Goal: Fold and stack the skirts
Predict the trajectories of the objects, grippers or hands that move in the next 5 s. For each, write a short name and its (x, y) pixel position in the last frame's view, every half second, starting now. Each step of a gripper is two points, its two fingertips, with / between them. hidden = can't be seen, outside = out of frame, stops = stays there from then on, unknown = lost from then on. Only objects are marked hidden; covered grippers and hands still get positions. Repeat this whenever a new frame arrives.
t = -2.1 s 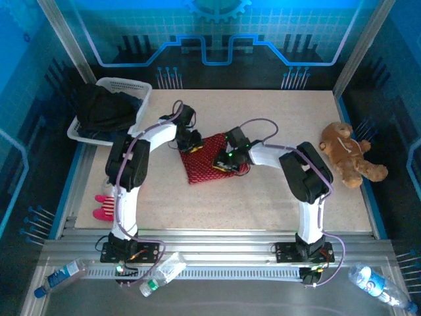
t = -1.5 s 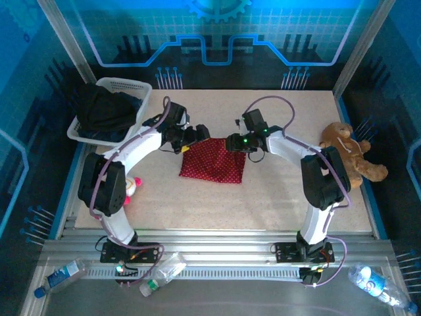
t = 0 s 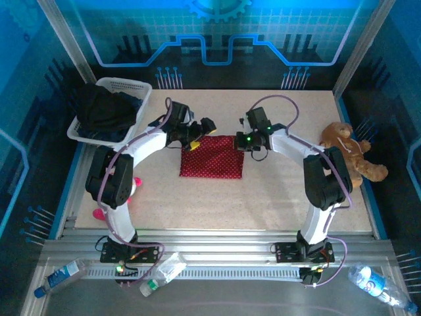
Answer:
red polka-dot skirt: (212, 157) (212, 157) (210, 156) (210, 156) (210, 156) (213, 156) (225, 153) (236, 150) (255, 143) (283, 130) (288, 132)
robot's left gripper: (199, 144)/(214, 131) (203, 145)/(218, 132) (202, 139)/(217, 128) (192, 154)/(207, 140) (189, 159)/(204, 147) (184, 149)/(200, 136) (174, 151)/(189, 137) (170, 152)/(184, 136) (169, 152)/(183, 136) (163, 152)/(178, 136) (160, 152)/(175, 136)
robot's right gripper: (235, 146)/(236, 146) (227, 163)/(227, 163) (225, 165)/(229, 166) (215, 145)/(227, 150) (215, 146)/(231, 155) (217, 148)/(236, 154) (200, 150)/(222, 148) (203, 163)/(223, 156) (256, 148)/(276, 143) (276, 135)/(294, 129) (277, 139)/(295, 134)

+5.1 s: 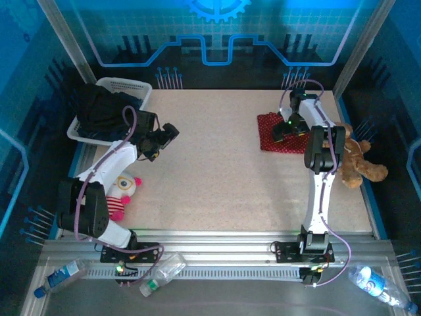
black skirt: (105, 109) (105, 109) (105, 109) (108, 105) (116, 99) (117, 107) (117, 108) (121, 102) (194, 111) (204, 130) (213, 150)
robot's left gripper: (159, 151)/(175, 135) (140, 135)/(157, 120) (103, 134)/(115, 115) (100, 109)/(101, 108) (106, 95)/(107, 94) (104, 110)/(110, 102) (103, 105)/(106, 101) (111, 82)/(112, 81) (196, 93)/(197, 93) (206, 146)/(220, 156) (175, 144)/(194, 139)
robot's right gripper: (276, 141)/(295, 136) (275, 135)/(294, 129) (270, 106)/(293, 103) (262, 108)/(285, 109) (261, 108)/(283, 112) (262, 118)/(283, 122) (262, 113)/(284, 118) (260, 107)/(281, 114) (266, 106)/(285, 115) (258, 117)/(277, 123) (221, 145)/(240, 141)

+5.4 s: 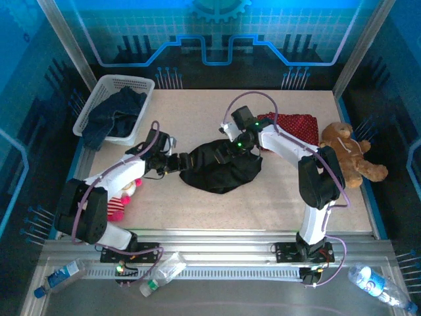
black skirt: (221, 166) (219, 166) (217, 162) (214, 159) (209, 155) (206, 145) (205, 143) (205, 143) (205, 143) (203, 141) (194, 134)
robot's left gripper: (174, 169)/(189, 165) (184, 176)/(184, 175) (161, 121)/(161, 121) (161, 148)/(164, 147) (155, 138)/(175, 132) (155, 145)/(175, 137) (148, 160)/(165, 147) (146, 163)/(155, 154) (147, 161)/(154, 155) (155, 152)/(155, 152) (132, 101)/(133, 101)
robot's right gripper: (220, 158)/(235, 149) (229, 153)/(229, 153) (239, 119)/(240, 119) (238, 136)/(239, 136) (227, 131)/(228, 130) (226, 113)/(230, 112) (236, 124)/(258, 124) (225, 155)/(243, 142) (224, 185)/(228, 170) (229, 175)/(229, 174) (243, 129)/(243, 128)

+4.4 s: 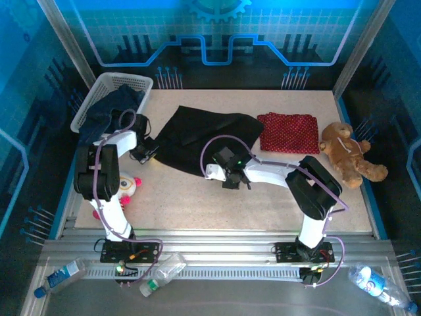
black skirt: (205, 143) (194, 132) (194, 141) (196, 140) (197, 139) (199, 139) (199, 139) (201, 141) (203, 143) stops
robot's left gripper: (152, 156)/(152, 156) (136, 108)/(137, 108) (138, 89)/(138, 88) (135, 53)/(136, 53) (138, 182)/(154, 166) (158, 151)/(174, 137) (163, 158)/(179, 144) (166, 169)/(182, 155) (176, 178)/(191, 164) (162, 184)/(178, 168) (153, 190)/(161, 181)
robot's right gripper: (228, 178)/(228, 177) (241, 132)/(241, 132) (243, 120)/(243, 119) (242, 78)/(242, 78) (233, 185)/(233, 163) (226, 142)/(243, 134) (219, 130)/(238, 133) (216, 136)/(235, 141) (217, 130)/(235, 136) (226, 134)/(245, 140) (242, 129)/(261, 137)

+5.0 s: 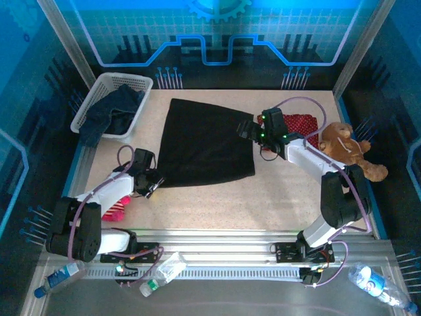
black skirt: (205, 144) (205, 144) (205, 144) (205, 144) (205, 144) (206, 145) (205, 141) (203, 137) (204, 134) (204, 131) (206, 130)
robot's left gripper: (153, 190)/(161, 181) (160, 184)/(162, 181) (160, 183)/(161, 183) (161, 183)/(161, 183) (161, 183)/(161, 183) (161, 183)/(161, 182) (152, 161)/(153, 161) (158, 119)/(158, 119) (166, 105)/(166, 105) (171, 99)/(171, 99) (176, 98)/(176, 98)
robot's right gripper: (242, 129)/(261, 137) (246, 128)/(265, 136) (252, 166)/(265, 174) (247, 171)/(255, 178) (245, 167)/(252, 174) (251, 175)/(251, 175) (254, 169)/(254, 169) (250, 136)/(250, 136) (253, 129)/(254, 129) (253, 132)/(253, 132) (255, 132)/(255, 132)

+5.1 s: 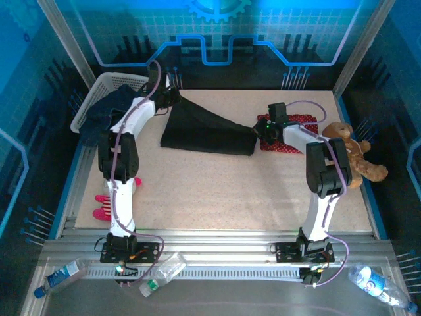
black skirt: (206, 130) (206, 130) (207, 131) (207, 135) (208, 140) (209, 140) (209, 141) stops
robot's left gripper: (176, 98)/(176, 98) (163, 112)/(180, 101) (178, 136)/(192, 123) (172, 158)/(185, 144) (179, 124)/(191, 110) (176, 129)/(187, 113) (174, 128)/(186, 113) (205, 142)/(211, 138) (209, 158)/(210, 157) (208, 162)/(210, 160) (212, 165)/(212, 165)
robot's right gripper: (255, 132)/(255, 132) (246, 115)/(260, 129) (225, 133)/(240, 143) (226, 148)/(243, 156) (224, 122)/(240, 132) (227, 124)/(243, 134) (238, 135)/(256, 144) (244, 159)/(259, 173) (239, 153)/(251, 168) (242, 155)/(247, 164) (246, 159)/(246, 160)

